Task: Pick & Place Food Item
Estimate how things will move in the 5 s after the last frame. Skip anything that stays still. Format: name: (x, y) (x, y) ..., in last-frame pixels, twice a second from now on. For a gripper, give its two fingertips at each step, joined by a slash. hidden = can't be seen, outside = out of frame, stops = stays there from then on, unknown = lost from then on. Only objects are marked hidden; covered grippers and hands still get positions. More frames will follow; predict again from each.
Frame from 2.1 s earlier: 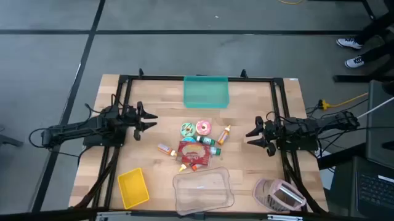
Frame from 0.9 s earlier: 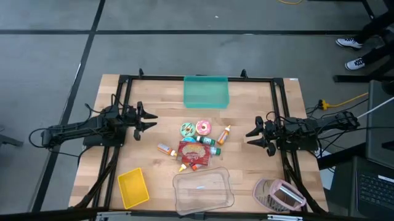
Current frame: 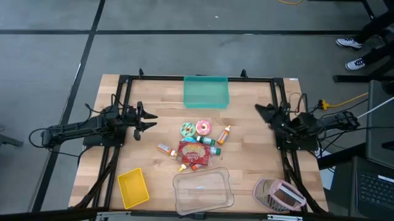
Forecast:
robot's left gripper: (158, 118)/(158, 123) (150, 100)/(151, 105) (132, 90)/(132, 95) (131, 85)/(129, 88) (145, 90)/(145, 93) (155, 109)/(158, 114) (160, 127)/(162, 130) (158, 129)/(161, 132) stops
robot's right gripper: (257, 105)/(256, 103) (262, 94)/(260, 95) (258, 80)/(263, 79) (258, 76)/(263, 76) (234, 92)/(237, 90) (226, 126)/(231, 123) (213, 147)/(218, 147) (210, 152)/(215, 151) (208, 147)/(212, 147) (207, 149)/(212, 149) (207, 151)/(212, 150)

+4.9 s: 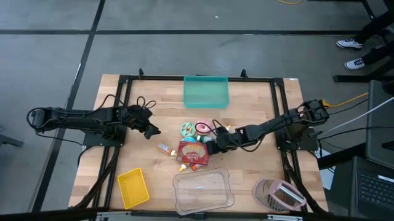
red snack packet: (193, 153) (192, 152) (191, 149) (190, 127) (196, 96) (198, 90) (194, 93) (199, 93) (203, 93) stops
robot's left gripper: (159, 130)/(161, 133) (159, 130)/(161, 133) (159, 129)/(162, 132) (166, 121)/(168, 123) (166, 117)/(168, 120) (166, 115)/(168, 118) (165, 115)/(168, 117) (165, 114)/(167, 116) (165, 114)/(167, 116) (168, 103)/(168, 106) (169, 118)/(170, 124)
robot's right gripper: (208, 151)/(212, 150) (204, 151)/(208, 151) (203, 148)/(203, 148) (190, 122)/(190, 122) (197, 83)/(197, 83) (193, 87)/(193, 87) (198, 86)/(198, 86) (200, 82)/(202, 82) (200, 82)/(203, 82) (184, 91)/(184, 89) (182, 97)/(179, 95)

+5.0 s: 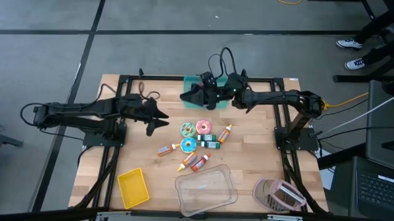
mint green donut: (188, 130) (188, 130) (188, 130) (188, 130) (188, 130) (188, 129) (189, 128) (180, 131) (149, 152) (141, 175) (137, 187)
robot's left gripper: (169, 118)/(170, 124) (176, 122)/(177, 129) (183, 120)/(186, 126) (185, 120)/(188, 125) (184, 118)/(187, 124) (187, 123)/(190, 129) (191, 126)/(191, 127) (184, 123)/(184, 123) (147, 151)/(147, 152) (142, 178)/(142, 178) (137, 186)/(137, 187)
robot's right gripper: (182, 97)/(179, 95) (182, 98)/(179, 96) (183, 99)/(180, 97) (208, 88)/(204, 82) (249, 76)/(250, 71) (238, 81)/(239, 76) (238, 81)/(239, 76) (238, 81)/(239, 75) (238, 79)/(239, 73) (237, 79)/(239, 73) (237, 76)/(239, 70)

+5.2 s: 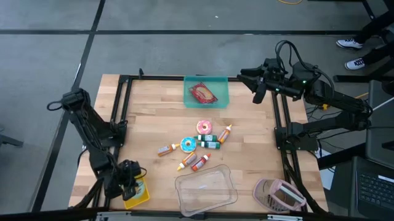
blue donut: (188, 145) (188, 145) (188, 145) (188, 145) (188, 145) (188, 145) (188, 145) (188, 145) (188, 144) (186, 140) (169, 135)
robot's left gripper: (138, 185)/(139, 185) (139, 183)/(140, 186) (134, 181)/(136, 189) (142, 152)/(145, 158) (161, 125)/(165, 130) (183, 124)/(185, 131) (189, 133)/(189, 140) (188, 133)/(189, 141) (188, 136)/(189, 143) (191, 138)/(191, 139) (166, 133)/(166, 133)

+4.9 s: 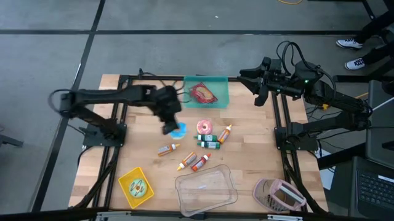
blue donut: (177, 130) (144, 155) (138, 182) (138, 187) (137, 188) stops
robot's left gripper: (178, 129)/(178, 129) (145, 151)/(145, 151) (139, 180)/(139, 180) (139, 184)/(139, 184) (136, 186)/(136, 186) (137, 183)/(137, 183) (137, 185)/(138, 189) (132, 178)/(135, 184) (150, 149)/(153, 154) (181, 118)/(184, 123) (199, 112)/(203, 118)

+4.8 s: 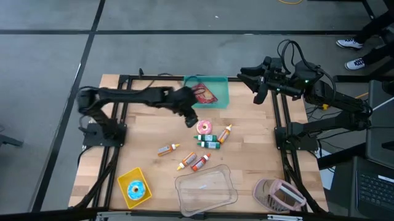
pink donut: (204, 127) (204, 127) (204, 127) (205, 126) (206, 124) (207, 122) (197, 129) (170, 151) (143, 172) (137, 183) (136, 187)
robot's left gripper: (194, 111)/(198, 117) (203, 117)/(207, 123) (200, 117)/(204, 123) (197, 122)/(201, 127) (198, 124)/(202, 129) (203, 126)/(203, 126) (194, 117)/(195, 118) (157, 138)/(157, 138) (140, 169)/(140, 169) (133, 182)/(133, 183) (133, 183)/(133, 183)

